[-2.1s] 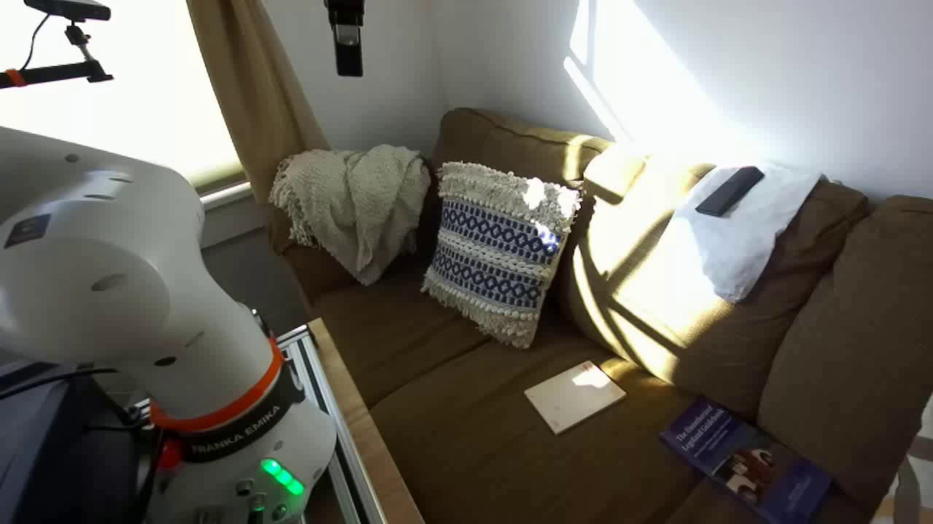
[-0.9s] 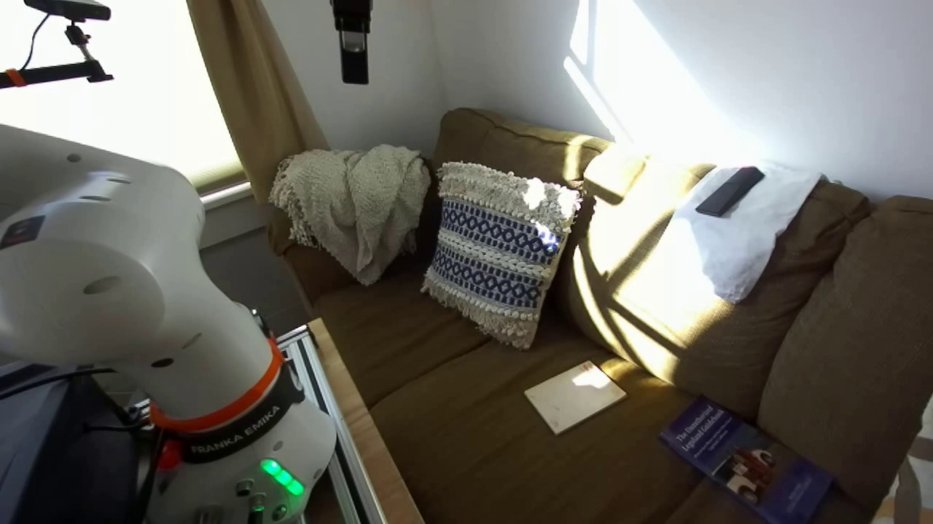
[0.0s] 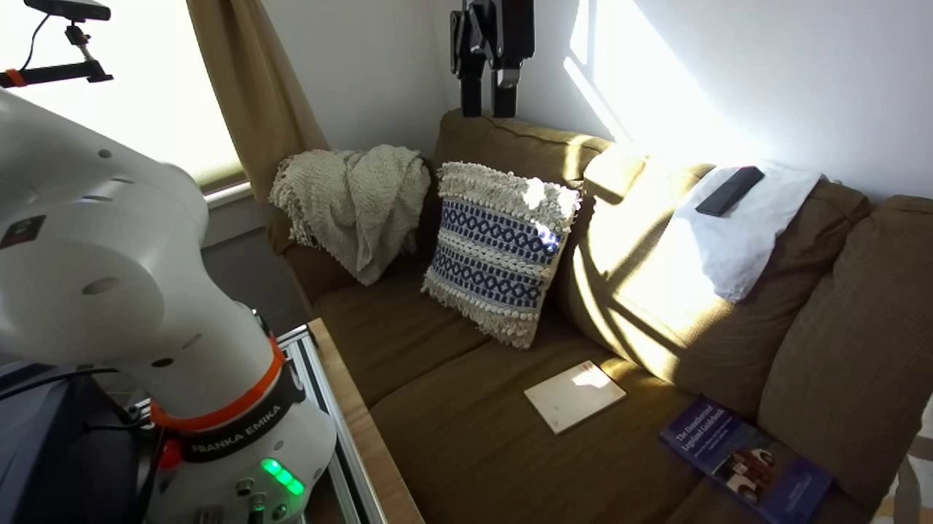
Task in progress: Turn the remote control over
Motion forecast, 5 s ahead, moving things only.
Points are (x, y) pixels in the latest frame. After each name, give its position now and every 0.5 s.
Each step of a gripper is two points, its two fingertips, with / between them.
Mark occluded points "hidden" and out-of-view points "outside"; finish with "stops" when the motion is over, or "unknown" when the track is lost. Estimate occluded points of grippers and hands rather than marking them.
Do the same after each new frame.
gripper: (506, 118)/(475, 119) (519, 112)/(490, 113) (622, 121)/(573, 118) (661, 154)/(605, 143) (669, 163)/(615, 150) (671, 164)/(615, 153) (704, 180)/(645, 184) (718, 202)/(661, 210) (740, 210)/(685, 222) (747, 212)/(691, 223) (748, 217)/(694, 229)

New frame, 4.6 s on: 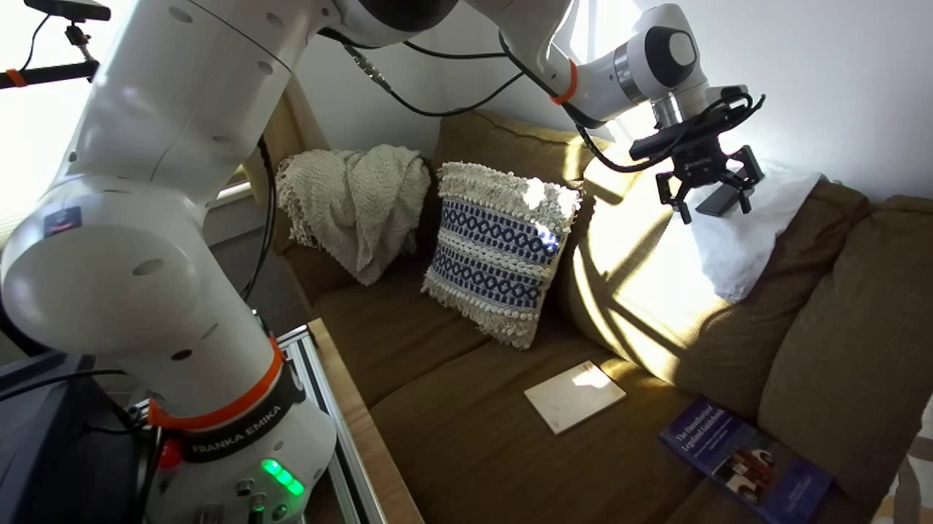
black remote control: (730, 191) (730, 191) (730, 191) (730, 191) (732, 191) (736, 187) (739, 187) (742, 188) (744, 190) (745, 191) (753, 190)
gripper: (748, 211)/(692, 223) (746, 217)/(693, 228) (743, 205)/(696, 218) (748, 205)/(703, 220) (755, 201)/(710, 217) (763, 184)/(719, 203) (756, 191)/(725, 204) (753, 198)/(733, 206) (766, 190)/(723, 209) (776, 196)/(731, 216) (776, 203)/(745, 216)

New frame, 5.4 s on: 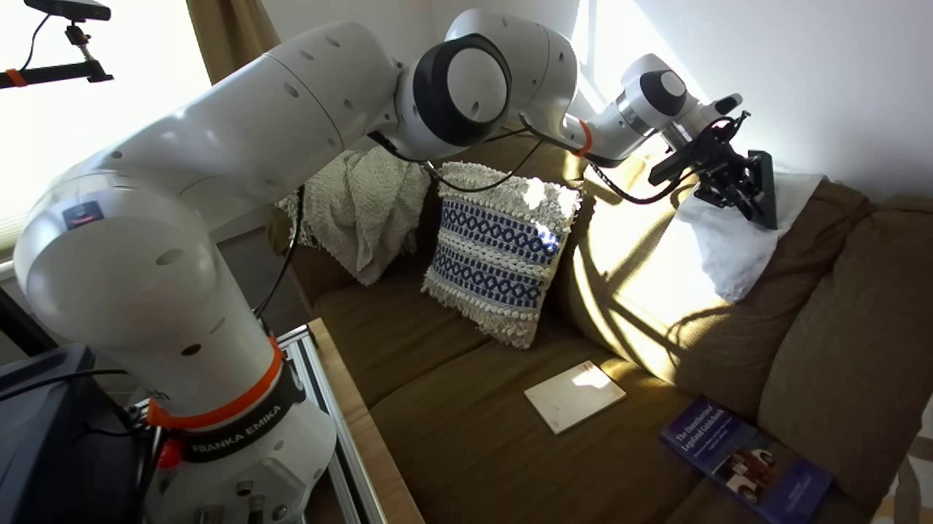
black remote control: (761, 189) (762, 189) (755, 180) (740, 183) (726, 185) (727, 181) (731, 181) (737, 184) (744, 186) stops
gripper: (767, 212)/(756, 216) (769, 210)/(759, 214) (764, 200)/(753, 205) (745, 200)/(733, 203) (736, 205)/(724, 206) (735, 201)/(723, 201) (733, 203)/(722, 203) (736, 206)/(725, 205) (748, 209)/(728, 205) (764, 215)/(716, 205) (787, 215)/(730, 208)

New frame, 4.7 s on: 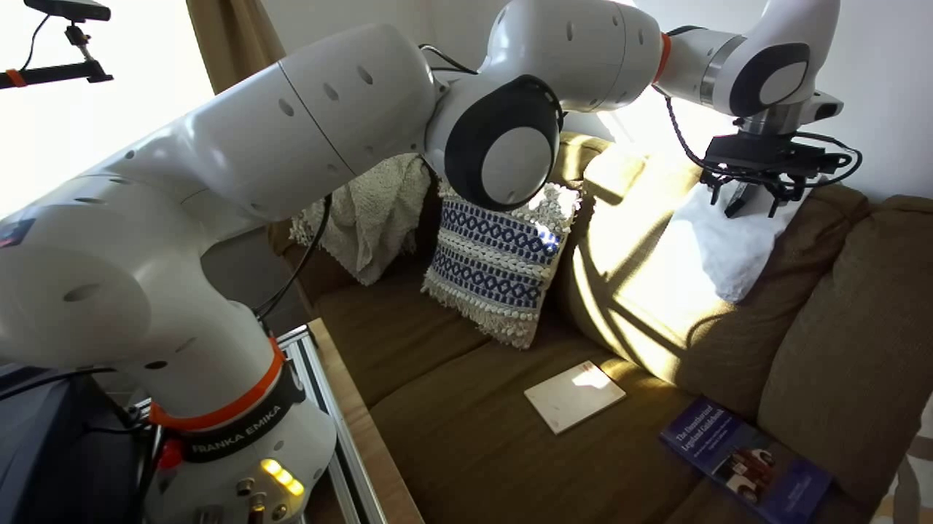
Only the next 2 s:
gripper: (772, 216)/(718, 206) (797, 210)/(738, 205) (810, 211)/(750, 209) (815, 191)/(755, 192) (798, 134)/(740, 140)

